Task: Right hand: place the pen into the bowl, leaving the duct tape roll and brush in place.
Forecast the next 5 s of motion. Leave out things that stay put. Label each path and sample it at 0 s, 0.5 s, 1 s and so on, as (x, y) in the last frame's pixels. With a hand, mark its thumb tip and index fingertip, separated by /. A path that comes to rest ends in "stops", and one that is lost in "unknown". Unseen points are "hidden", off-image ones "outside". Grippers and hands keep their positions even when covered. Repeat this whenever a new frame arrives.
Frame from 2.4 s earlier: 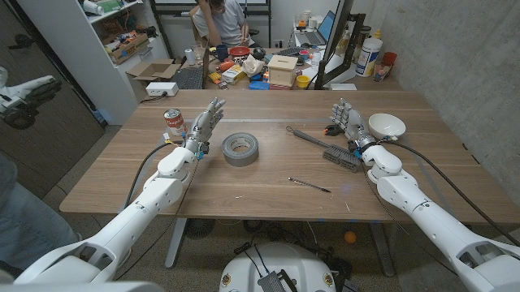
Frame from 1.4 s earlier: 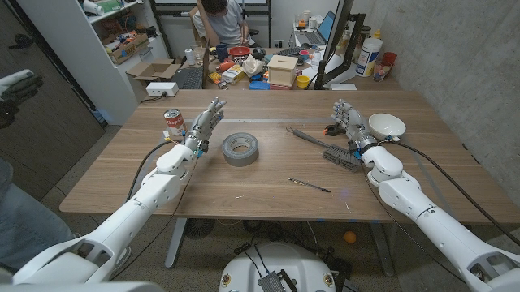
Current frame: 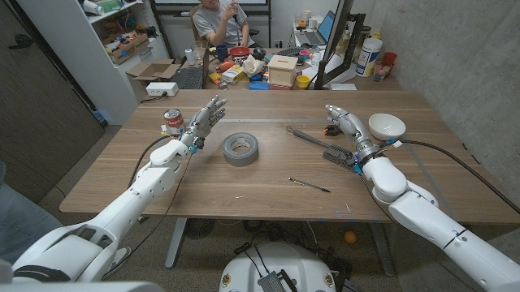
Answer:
left robot hand: (218, 96)/(227, 100) (220, 94)/(229, 98) (224, 94)/(233, 98) (228, 93)/(237, 97) (230, 92)/(239, 96) (231, 92)/(240, 96) stops
right robot hand: (330, 108)/(326, 106) (323, 117)/(322, 112) (320, 129)/(319, 121) (318, 141)/(317, 128) (317, 152)/(318, 136) (316, 161)/(315, 144) (316, 169)/(314, 153) (316, 178)/(316, 162) (316, 183)/(318, 167) (314, 185)/(316, 170) (313, 187)/(315, 173)

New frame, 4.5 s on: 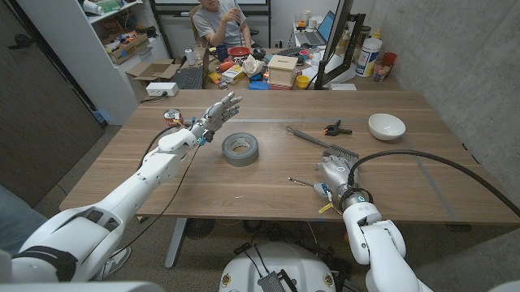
black pen: (310, 185) (310, 185) (310, 185) (310, 185) (310, 184) (310, 182) (311, 180) (314, 177) (317, 173) (319, 166) (325, 154)
right robot hand: (314, 185)/(316, 170) (313, 187)/(315, 173) (312, 188)/(314, 177) (310, 190)/(314, 180) (314, 187)/(315, 179) (315, 185)/(315, 177) (315, 183)/(315, 176) (319, 180)/(319, 173) (322, 175)/(321, 168) (324, 168)/(323, 161) (330, 157)/(329, 150)

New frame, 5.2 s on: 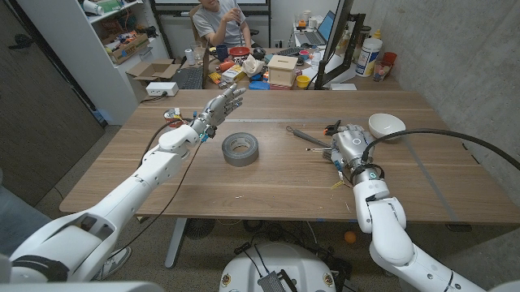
black pen: (327, 149) (338, 137) (351, 123) (364, 112) (377, 106) (387, 106) (395, 112) (397, 119) (395, 125) (392, 130) (391, 131)
left robot hand: (236, 84)/(245, 89) (237, 85)/(247, 90) (239, 86)/(248, 91) (240, 86)/(249, 91) (240, 86)/(249, 91) (241, 86)/(249, 90) (242, 86)/(250, 91) (242, 87)/(251, 92) stops
right robot hand: (333, 152)/(332, 145) (345, 139)/(343, 132) (358, 126)/(357, 119) (372, 115)/(371, 108) (384, 109)/(383, 102) (394, 109)/(394, 102) (402, 114)/(402, 107) (401, 121)/(402, 113) (397, 127)/(399, 120) (391, 129)/(396, 119) (389, 126)/(394, 114)
gloved human hand on the left: outside (6, 108)/(12, 85) (21, 100)/(24, 75) (39, 97)/(40, 70) (57, 99)/(59, 72) (72, 107)/(76, 81) (86, 119)/(92, 92) (94, 126)/(103, 99) (97, 130)/(108, 104) (91, 129)/(103, 102) (70, 114)/(85, 92)

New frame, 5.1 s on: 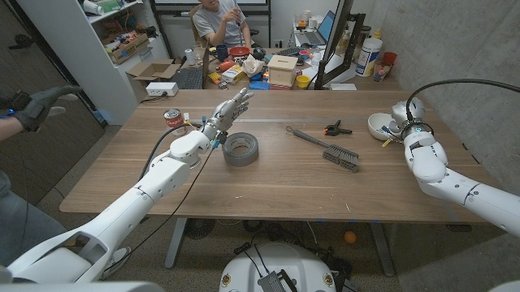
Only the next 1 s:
left robot hand: (245, 89)/(253, 94) (250, 87)/(257, 92) (256, 82)/(262, 86)
right robot hand: (389, 125)/(393, 113) (373, 107)/(379, 94) (353, 91)/(361, 82)
gloved human hand on the left: (65, 110)/(81, 89) (24, 54)/(34, 58) (4, 36)/(15, 45)

